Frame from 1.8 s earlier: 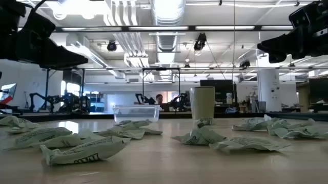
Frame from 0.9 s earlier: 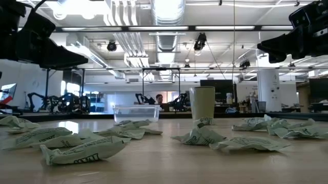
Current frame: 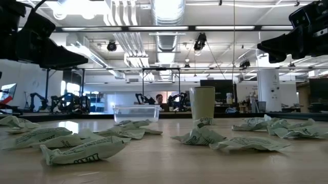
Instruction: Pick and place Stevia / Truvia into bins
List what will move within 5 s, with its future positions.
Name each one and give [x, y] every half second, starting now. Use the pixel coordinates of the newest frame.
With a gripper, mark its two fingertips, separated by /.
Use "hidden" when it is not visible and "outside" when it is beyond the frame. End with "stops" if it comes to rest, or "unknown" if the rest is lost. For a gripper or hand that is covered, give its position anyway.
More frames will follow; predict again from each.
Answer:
robot's left gripper: [86, 68]/[82, 67] [86, 68]/[82, 67] [86, 68]/[82, 67] [86, 68]/[82, 67] [87, 59]/[84, 58] [89, 43]/[86, 39] [89, 45]/[88, 41] [89, 44]/[88, 40] [89, 36]/[89, 32] [94, 11]/[90, 6] [116, 22]/[110, 16]
robot's right gripper: [260, 46]/[257, 47] [260, 46]/[257, 47] [260, 46]/[257, 47] [260, 46]/[257, 47] [260, 33]/[257, 36] [259, 24]/[256, 27] [261, 16]/[258, 19] [264, 9]/[261, 11] outside [262, 0]/[259, 3] [248, 4]/[245, 7]

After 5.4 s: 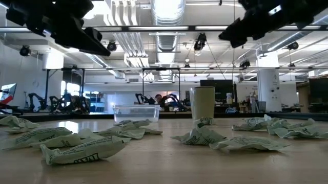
green-printed sweetener packet: [125, 124] [125, 124] [125, 124] [125, 124] [125, 124] [124, 124] [128, 106] [133, 85] [129, 96] [128, 117] [128, 117]
robot's left gripper: [108, 55]/[102, 52] [113, 79]/[109, 80] [128, 104]/[125, 109] [127, 114]/[123, 119] [125, 117]/[122, 121] [124, 123]/[122, 126] [127, 112]/[127, 112] [130, 87]/[130, 87] [127, 98]/[127, 98] [128, 89]/[129, 93] [122, 48]/[120, 49]
robot's right gripper: [220, 39]/[218, 41] [214, 52]/[211, 53] [218, 51]/[215, 52] [219, 48]/[217, 49] [219, 47]/[216, 49] [219, 47]/[216, 49] [219, 48]/[217, 49] [218, 47]/[216, 48] [217, 49]/[215, 50] [220, 59]/[216, 60] [206, 101]/[204, 99]

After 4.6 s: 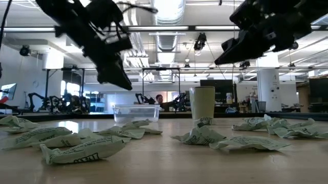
green-printed sweetener packet: [204, 122] [204, 122] [204, 122] [204, 122] [202, 119] [177, 89] [154, 82] [143, 100] [143, 114] stops
robot's left gripper: [129, 83]/[130, 87] [119, 42]/[116, 42] [116, 41]/[112, 41] [116, 41]/[112, 41] [116, 41]/[112, 41] [111, 48]/[107, 49] [95, 64]/[93, 66] [93, 65]/[90, 67] [93, 65]/[91, 67] [72, 76]/[65, 74] [31, 95]/[19, 95]
robot's right gripper: [219, 65]/[215, 66] [206, 106]/[204, 104] [207, 113]/[205, 111] [209, 123]/[207, 121] [208, 122]/[208, 122] [173, 86]/[173, 86] [145, 79]/[145, 79] [142, 98]/[143, 98] [146, 98]/[148, 97] [172, 58]/[170, 59] [219, 38]/[212, 41]

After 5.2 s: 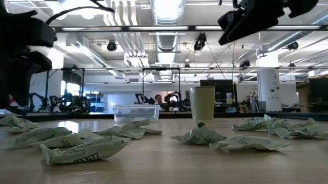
green-printed sweetener packet: [17, 122] [21, 123] [25, 124] [26, 125] [27, 125] [29, 124] [51, 114] [100, 92] [125, 88] [133, 105] [135, 117]
robot's left gripper: [22, 104]/[6, 105] [17, 125]/[0, 131] [25, 115]/[15, 118] [23, 116]/[18, 117] [26, 118]/[15, 122] [19, 121]/[18, 121] [47, 103]/[47, 103] [104, 79]/[104, 79] [131, 87]/[131, 87] [129, 90]/[129, 91] [130, 88]/[130, 91]
robot's right gripper: [229, 42]/[222, 44] [232, 40]/[227, 43] [231, 44]/[226, 46] [231, 44]/[227, 46] [231, 44]/[227, 46] [231, 44]/[227, 46] [231, 44]/[227, 46] [230, 44]/[227, 46] [230, 44]/[227, 46] [230, 44]/[227, 46] [235, 66]/[233, 67]

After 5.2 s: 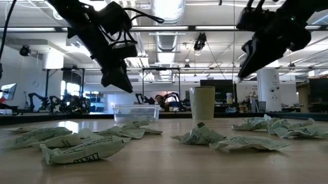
green-printed sweetener packet: [265, 121] [265, 121] [265, 121] [265, 121] [265, 121] [265, 121] [266, 121] [269, 120] [271, 120] [274, 120] [277, 120]
robot's left gripper: [130, 89]/[130, 91] [132, 85]/[132, 87] [133, 54]/[133, 55] [116, 4]/[113, 2] [113, 2]/outside [113, 2]/[110, 0] [113, 2]/[109, 1] [113, 3]/[109, 2] stops
robot's right gripper: [243, 78]/[241, 78] [251, 97]/[250, 96] [257, 109]/[256, 107] [260, 117]/[259, 115] [258, 118]/[257, 116] [255, 123]/[255, 121] [250, 123]/[249, 122] [256, 123]/[255, 121] [261, 123]/[259, 119] [263, 123]/[262, 121] [258, 117]/[258, 117]

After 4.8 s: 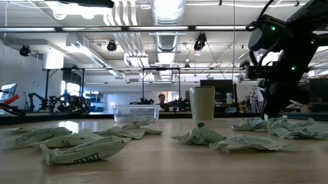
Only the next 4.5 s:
green-printed sweetener packet: [277, 120] [278, 120] [278, 120] [279, 120] [274, 119] [225, 79] [186, 67] [152, 74] [142, 95] [141, 115]
robot's left gripper: [112, 5]/[109, 4] [112, 5]/[109, 4] [112, 6]/[109, 4] [112, 6]/[109, 5] [112, 6]/[109, 5] [112, 6]/[109, 5] [112, 14]/[110, 14] [101, 37]/[100, 38] [97, 43]/[97, 44] [97, 45]/[96, 47]
robot's right gripper: [262, 120]/[262, 120] [265, 117]/[265, 116] [272, 119]/[270, 116] [276, 121]/[276, 119] [272, 118]/[272, 118] [222, 87]/[222, 87] [186, 55]/[186, 55] [146, 71]/[146, 71] [143, 94]/[143, 94] [142, 93]/[145, 93]

